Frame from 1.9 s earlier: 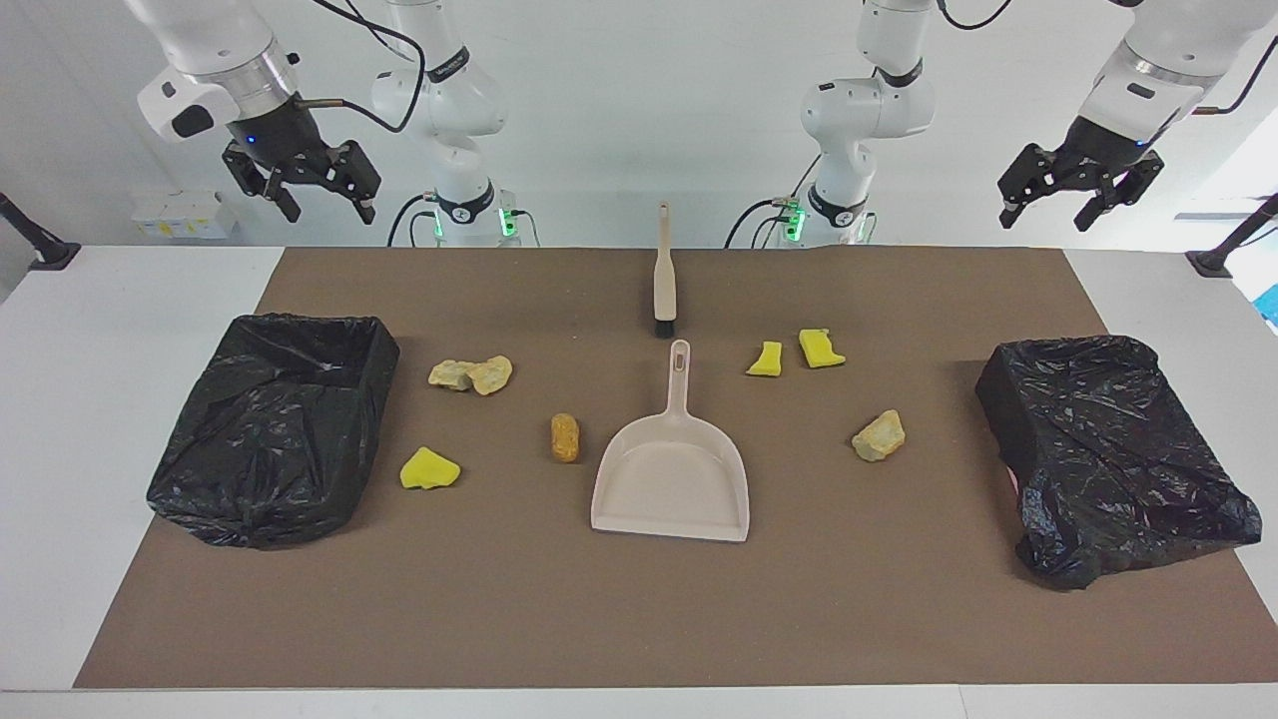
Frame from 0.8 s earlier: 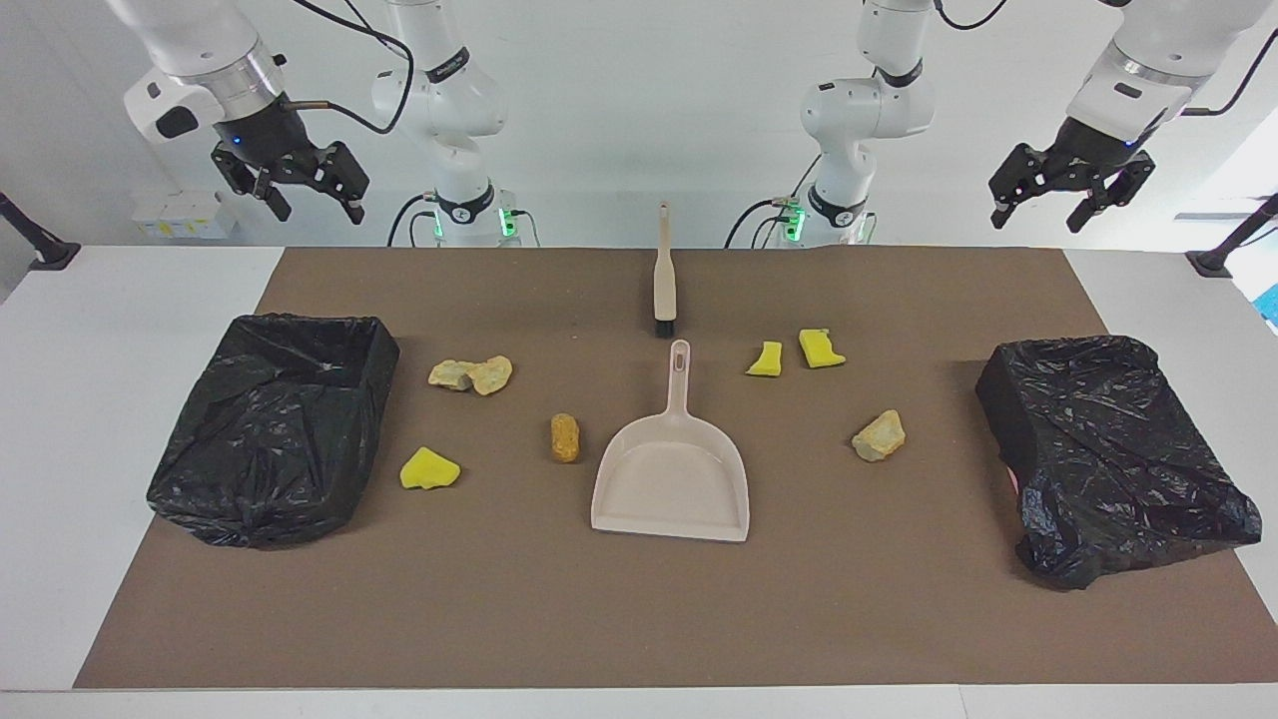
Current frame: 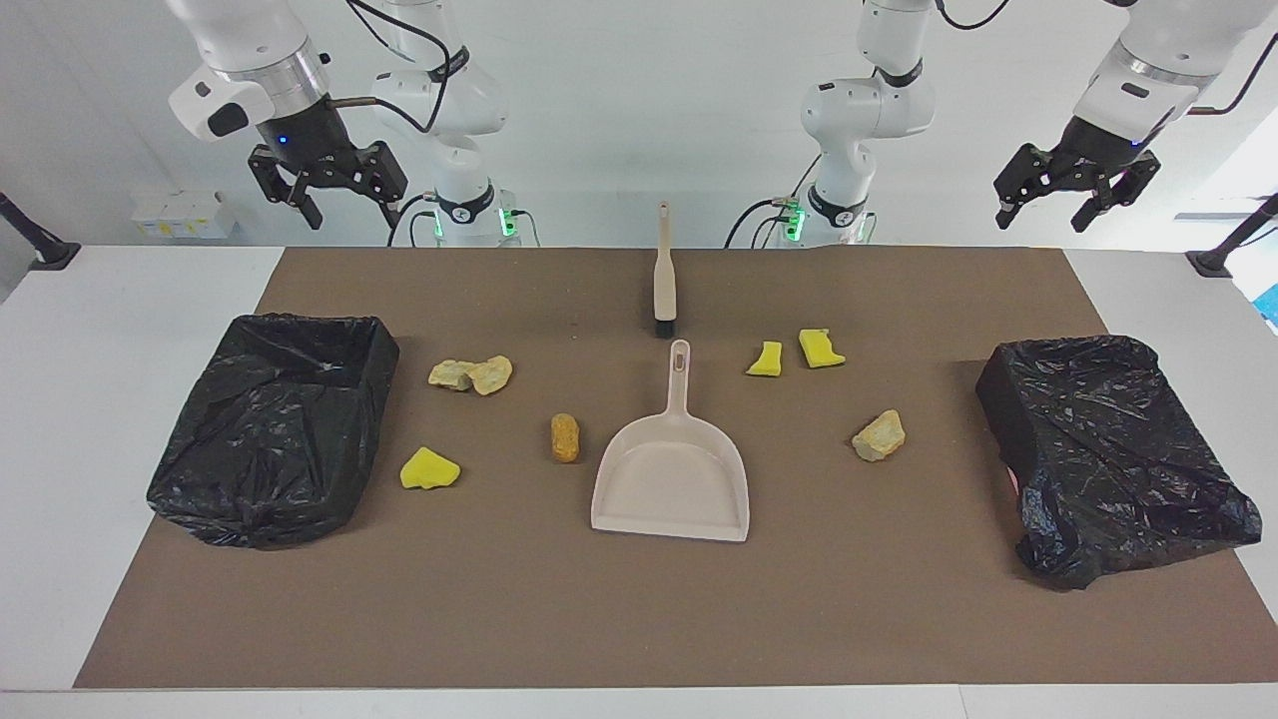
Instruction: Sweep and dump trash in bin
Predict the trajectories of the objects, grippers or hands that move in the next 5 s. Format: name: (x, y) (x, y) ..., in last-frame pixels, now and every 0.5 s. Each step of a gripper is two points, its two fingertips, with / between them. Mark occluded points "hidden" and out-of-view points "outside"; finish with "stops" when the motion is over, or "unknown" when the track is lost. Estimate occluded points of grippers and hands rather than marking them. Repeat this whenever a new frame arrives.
beige dustpan: (671, 467) (671, 467) (671, 467) (671, 467) (671, 467) (671, 466) (669, 464) (664, 463) (633, 462) (591, 449) (591, 415)
robot's left gripper: (1006, 222)/(1076, 224) (1003, 222)/(1074, 225) (1001, 222)/(1072, 225) (972, 221)/(1040, 225) (930, 228)/(993, 232) (915, 237)/(975, 241) (906, 233)/(966, 238) (900, 234)/(946, 239) (884, 235)/(909, 238) (798, 220)/(855, 224) (736, 217)/(789, 221)
robot's right gripper: (320, 225)/(391, 224) (348, 252)/(421, 250) (450, 305)/(518, 305) (562, 352)/(625, 353) (632, 389)/(690, 392) (643, 392)/(691, 397) (653, 385)/(686, 388) (661, 384)/(679, 385) (587, 382)/(606, 377) (510, 399)/(524, 385) (497, 405)/(501, 388)

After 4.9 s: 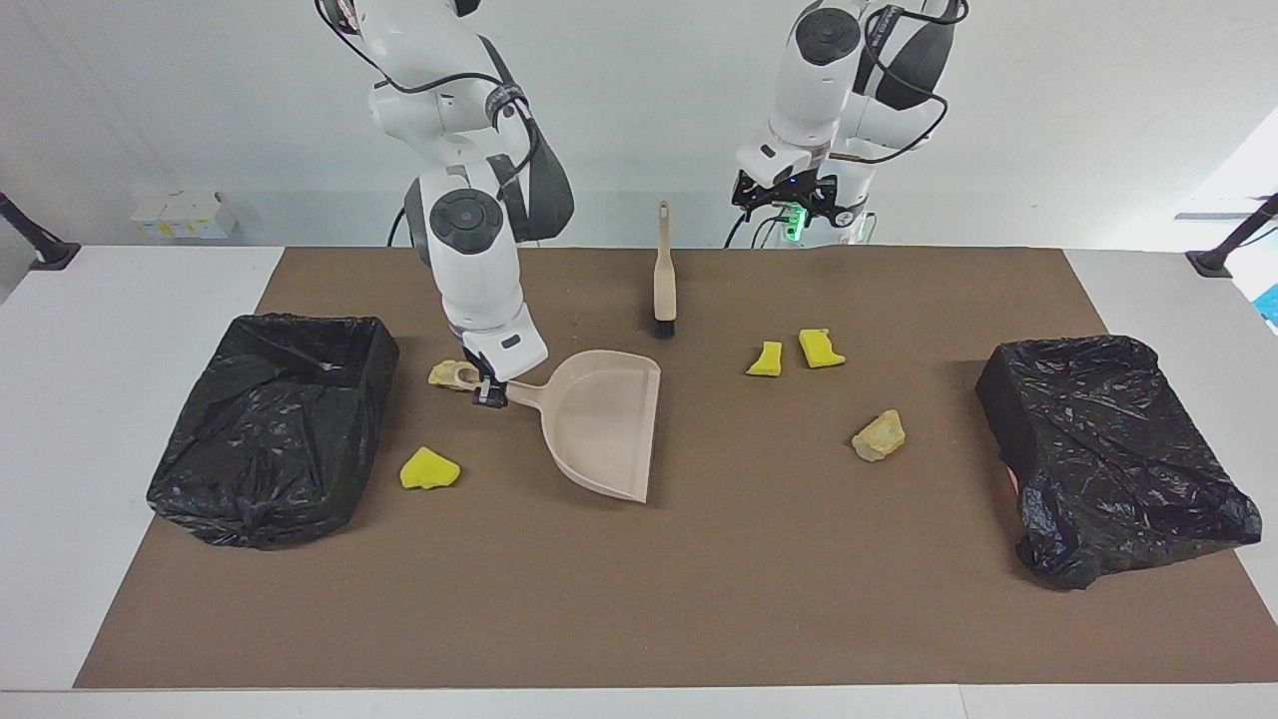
beige hand brush with black bristles: (665, 278) (665, 278) (665, 278) (665, 278) (665, 278) (664, 278) (676, 284) (697, 295) (705, 298) stops
robot's left gripper: (750, 219)/(804, 224) (685, 203)/(735, 207) (654, 206)/(700, 209) (648, 230)/(693, 232) (640, 235)/(683, 239) (640, 236)/(677, 240) (656, 241)/(668, 242) (687, 250)/(700, 249) stops
robot's right gripper: (500, 404)/(506, 387) (510, 396)/(510, 379) (508, 394)/(508, 377) (509, 390)/(510, 374) (502, 387)/(504, 371) (503, 387)/(505, 371) (509, 385)/(512, 369) (511, 386)/(514, 370) stops

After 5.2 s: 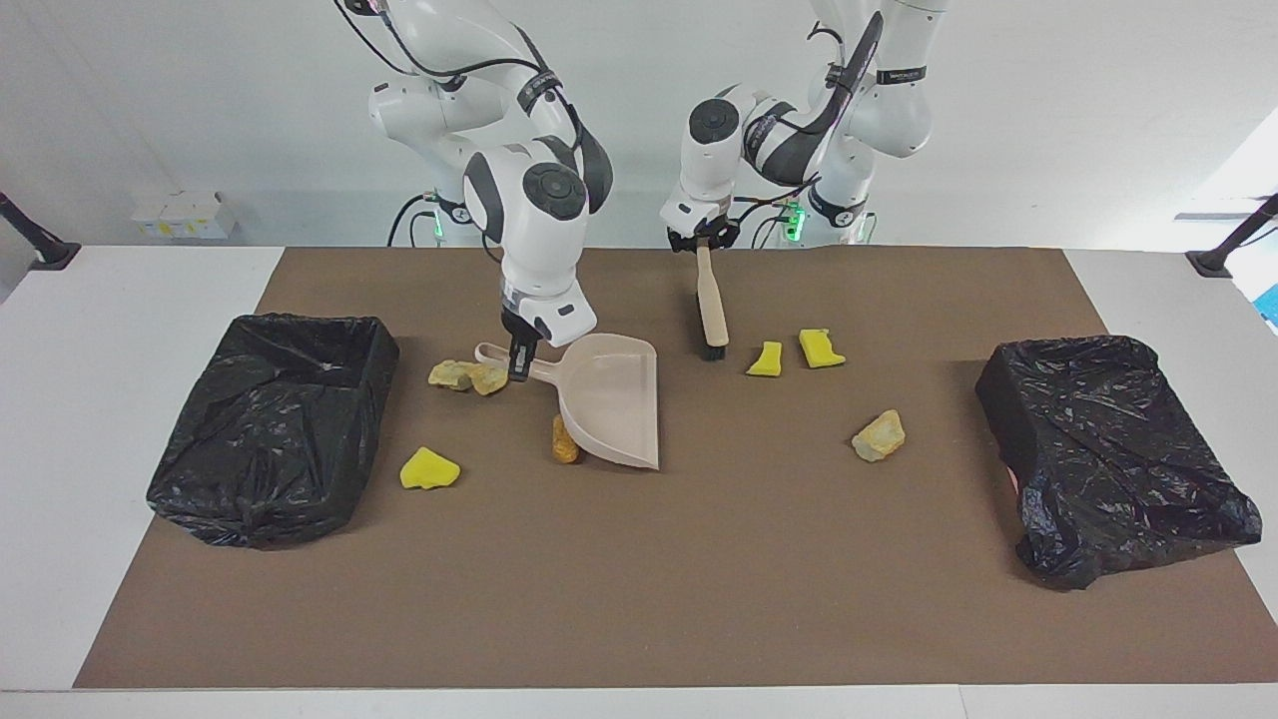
beige dustpan: (597, 395) (603, 382) (604, 381) (611, 379) (615, 377) (634, 373) (647, 373) stops
beige hand brush with black bristles: (709, 298) (709, 294) (709, 291) (708, 290) (729, 290) (799, 300) (833, 308) (834, 310) (798, 324) (718, 321) (712, 329)
small yellow sponge piece: (767, 359) (767, 359) (767, 359) (767, 359) (767, 359) (767, 359) (767, 359) (767, 359) (754, 361) (678, 363) (645, 359)
larger yellow sponge piece: (819, 350) (819, 350) (819, 350) (819, 350) (819, 350) (819, 350) (819, 350) (816, 351) (786, 357) (705, 360) (677, 364)
robot's left gripper: (696, 256)/(701, 256) (690, 257)/(706, 255) (688, 257)/(708, 255) (689, 254)/(702, 253) (708, 244)/(721, 242) (763, 257)/(775, 252) (794, 266)/(806, 259) (798, 269)/(809, 263) (770, 283)/(782, 279) (686, 279)/(699, 277) (679, 279)/(692, 277)
robot's right gripper: (517, 379)/(521, 364) (526, 367)/(529, 352) (527, 367)/(529, 351) (535, 364)/(538, 349) (540, 365)/(543, 350) (562, 367)/(563, 353) (572, 372)/(573, 358) stops

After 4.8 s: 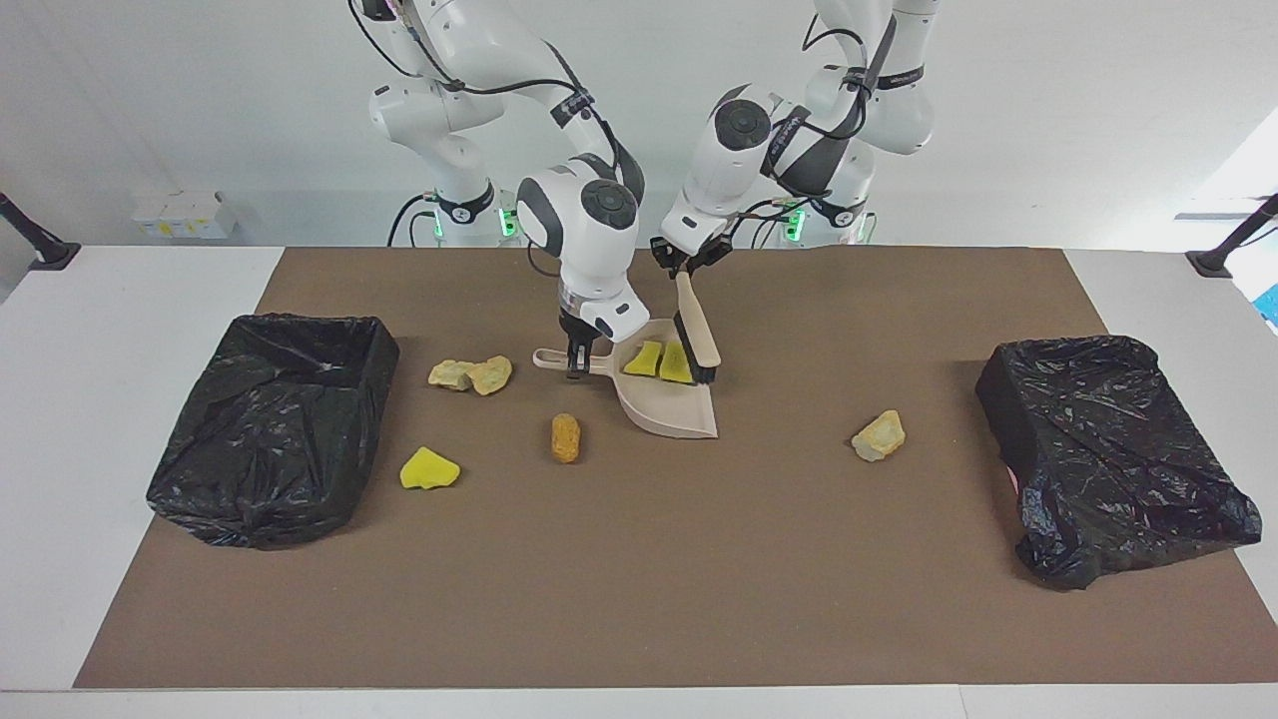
beige dustpan: (651, 375) (651, 375) (651, 375) (651, 375) (651, 375) (651, 376) (654, 377) (644, 377) (638, 381) (600, 368) (547, 346)
beige hand brush with black bristles: (691, 318) (756, 351) (869, 397) (929, 419) (897, 419) (815, 394) (726, 358) (691, 339) (701, 327) (715, 298) (710, 286)
small yellow sponge piece: (645, 359) (645, 359) (645, 359) (645, 359) (645, 359) (645, 360) (648, 361) (633, 358) (627, 361) (588, 347) (537, 326)
larger yellow sponge piece: (677, 364) (677, 364) (677, 364) (677, 364) (677, 364) (678, 364) (682, 363) (664, 352) (659, 353) (625, 339) (575, 320)
beige stone-like chunk: (879, 435) (879, 435) (879, 435) (878, 435) (859, 435) (788, 417) (725, 395) (697, 386) (687, 390) (708, 387) (711, 378)
robot's left gripper: (671, 276)/(685, 276) (734, 301)/(748, 300) (853, 345)/(869, 344) (913, 363)/(929, 362) (885, 365)/(901, 366) (816, 345)/(831, 348) (738, 311)/(751, 316) (698, 291)/(711, 297) (713, 277)/(726, 283) (710, 247)/(723, 248) (699, 240)/(713, 240)
robot's right gripper: (574, 378)/(574, 363) (574, 378)/(574, 363) (574, 378)/(574, 363) (574, 378)/(574, 363) (574, 378)/(574, 364) (574, 379)/(574, 365) (576, 384)/(576, 369) (565, 379)/(566, 365) (559, 383)/(560, 368) (522, 375)/(524, 359) (449, 357)/(451, 339)

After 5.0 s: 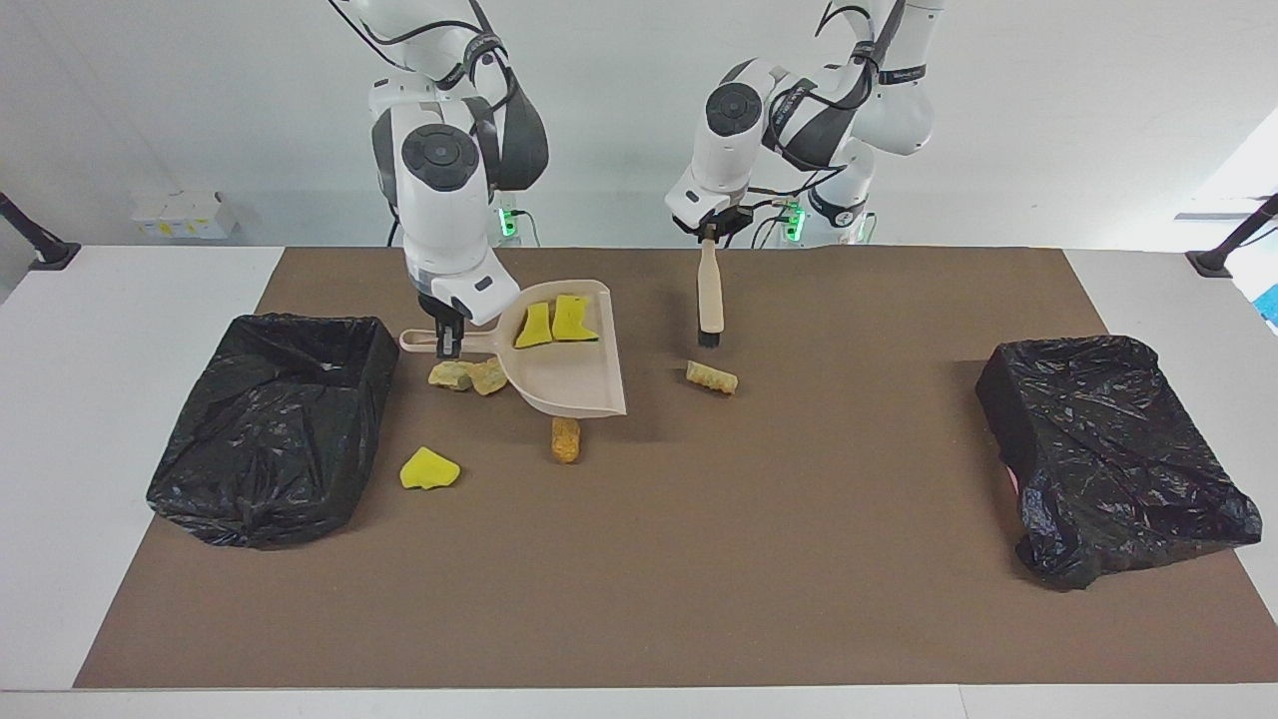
beige dustpan: (545, 346) (579, 352) (605, 366) (615, 382) (624, 381) (632, 380) (631, 383) (598, 379) (527, 357) (416, 342) (318, 343)
beige hand brush with black bristles: (709, 286) (725, 299) (746, 324) (755, 349) (723, 343) (678, 327) (670, 304) (674, 272) (670, 260) stops
small yellow sponge piece: (535, 326) (566, 332) (590, 346) (602, 362) (610, 359) (620, 355) (623, 356) (589, 351) (514, 326) (412, 309) (324, 310)
larger yellow sponge piece: (573, 320) (604, 327) (626, 344) (636, 362) (640, 356) (638, 347) (634, 346) (599, 338) (524, 314) (420, 297) (332, 298)
beige stone-like chunk: (711, 377) (707, 390) (705, 395) (705, 391) (683, 389) (645, 388) (631, 393) (598, 390) (525, 371) (418, 356) (318, 354)
robot's left gripper: (700, 240)/(713, 240) (704, 244)/(717, 244) (722, 281)/(735, 280) (742, 305)/(756, 305) (711, 304)/(724, 304) (666, 286)/(679, 288) (659, 256)/(673, 257) (655, 229)/(668, 228) (650, 222)/(663, 220) (646, 229)/(658, 228) (642, 231)/(654, 230)
robot's right gripper: (451, 358)/(453, 341) (471, 356)/(471, 339) (525, 375)/(525, 360) (530, 381)/(532, 366) (549, 376)/(551, 362) (555, 375)/(557, 361) (554, 380)/(556, 365) (517, 387)/(519, 371) (430, 371)/(429, 353) (316, 355)/(318, 337) (183, 339)/(192, 322)

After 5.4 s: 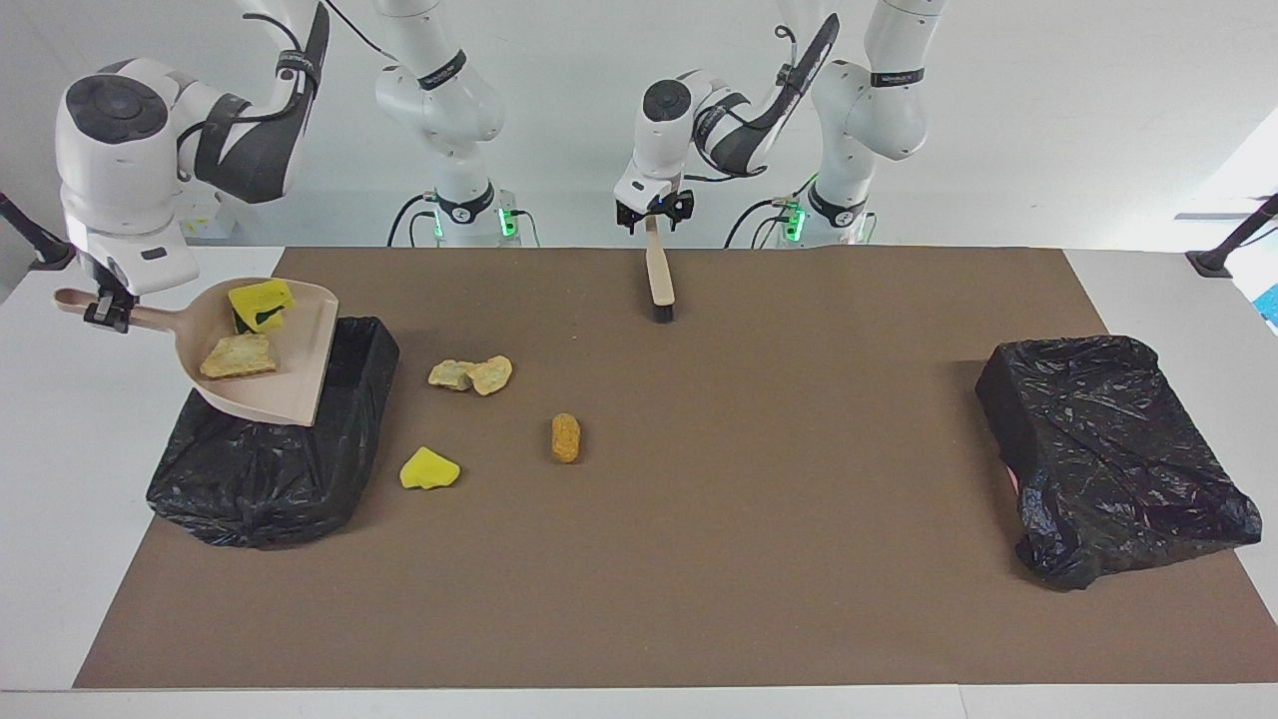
beige dustpan: (240, 347) (217, 361) (217, 358) (218, 356) (211, 350) (190, 353) (171, 352) (179, 346) (228, 346) (320, 347) (379, 347)
small yellow sponge piece: (254, 314) (257, 331) (272, 332) (268, 330) (261, 334) (252, 351) (232, 351) (255, 344) (294, 349) stops
larger yellow sponge piece: (262, 302) (269, 321) (286, 320) (284, 315) (279, 311) (265, 325) (248, 323) (278, 330) (332, 362) hidden hidden
beige stone-like chunk: (238, 355) (230, 369) (259, 368) (269, 366) (289, 370) (316, 397) stops
robot's left gripper: (630, 232)/(667, 228) (636, 253)/(681, 249) (680, 285)/(730, 281) (766, 280)/(823, 280) (845, 268)/(904, 265) (916, 246)/(979, 244) (955, 240)/(1021, 237) (964, 243)/(1030, 240) (965, 242)/(1031, 239) (960, 234)/(1030, 238) (970, 233)/(1039, 237)
robot's right gripper: (116, 328)/(125, 310) (93, 305)/(109, 291) (95, 300)/(111, 286) (95, 303)/(110, 288) (84, 304)/(94, 287) (64, 313)/(73, 296) (34, 302)/(44, 285) (41, 308)/(44, 288) (68, 319)/(74, 301) (159, 332)/(169, 316) (328, 349)/(335, 332)

